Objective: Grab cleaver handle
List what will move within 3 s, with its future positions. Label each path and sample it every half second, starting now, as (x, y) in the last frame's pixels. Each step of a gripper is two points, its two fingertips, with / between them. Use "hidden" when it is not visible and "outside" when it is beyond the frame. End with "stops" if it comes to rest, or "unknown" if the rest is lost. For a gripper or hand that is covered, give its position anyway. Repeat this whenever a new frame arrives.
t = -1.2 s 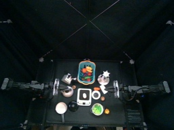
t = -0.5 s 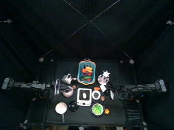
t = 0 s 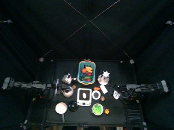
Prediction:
robot's left gripper: (69, 87)/(69, 87) (69, 84)/(69, 84) (69, 84)/(69, 84) (69, 82)/(69, 82) stops
robot's right gripper: (110, 95)/(110, 95) (111, 94)/(111, 94) (109, 94)/(112, 92) (106, 96)/(109, 93) (106, 96)/(109, 93) (106, 96)/(109, 94) (107, 95)/(108, 94)

